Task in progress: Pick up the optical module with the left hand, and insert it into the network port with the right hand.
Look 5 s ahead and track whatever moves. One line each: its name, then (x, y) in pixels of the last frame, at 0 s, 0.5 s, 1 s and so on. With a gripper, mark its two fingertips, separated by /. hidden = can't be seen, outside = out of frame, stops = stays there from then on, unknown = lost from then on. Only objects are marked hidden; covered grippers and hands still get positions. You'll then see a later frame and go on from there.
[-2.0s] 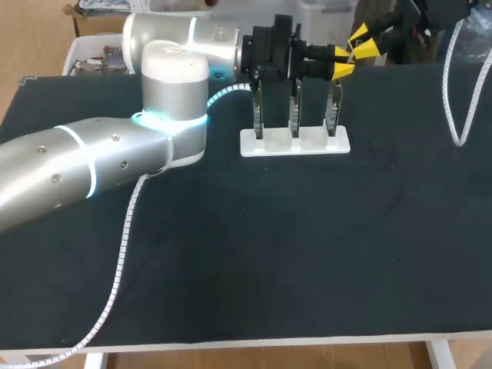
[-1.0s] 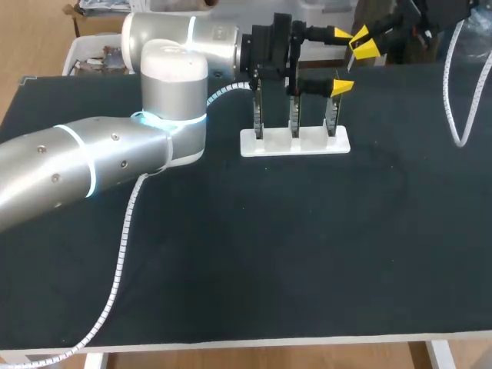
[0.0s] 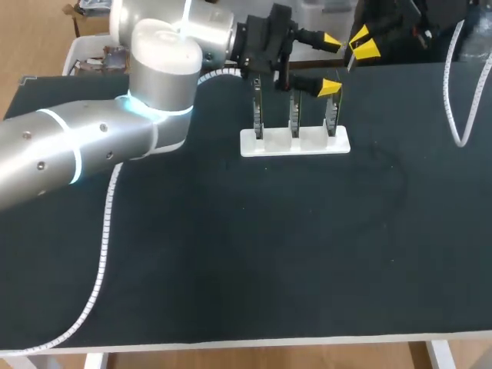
silver optical module: (352, 59) (352, 59) (352, 59) (352, 59) (352, 59) (352, 59) (352, 61) (348, 63) (343, 62) (345, 67) (343, 71)
robot's left gripper: (338, 49)/(338, 85) (332, 52)/(332, 89) (333, 51)/(332, 88) (330, 49)/(329, 85) (325, 53)/(325, 88) stops
robot's right gripper: (354, 52)/(352, 47) (354, 52)/(352, 47) (354, 52)/(352, 47) (354, 52)/(352, 47) (354, 52)/(352, 47) (354, 52)/(352, 47) (354, 52)/(352, 47) (351, 52)/(348, 47) (342, 55)/(339, 50) (345, 61)/(342, 57) (345, 62)/(342, 58)

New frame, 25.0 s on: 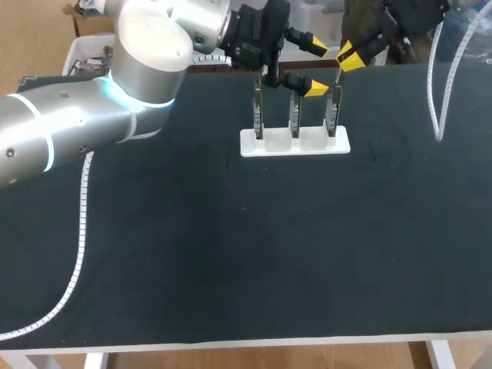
silver optical module: (340, 73) (339, 73) (339, 70) (341, 63) stops
robot's right gripper: (341, 66)/(338, 62) (340, 65)/(338, 61) (340, 64)/(337, 59) (344, 54)/(341, 49) (344, 57)/(341, 53) (341, 57)/(338, 53) (342, 59)/(339, 55) (342, 58)/(339, 54) (342, 57)/(339, 52) (339, 54)/(336, 49) (337, 60)/(334, 55)

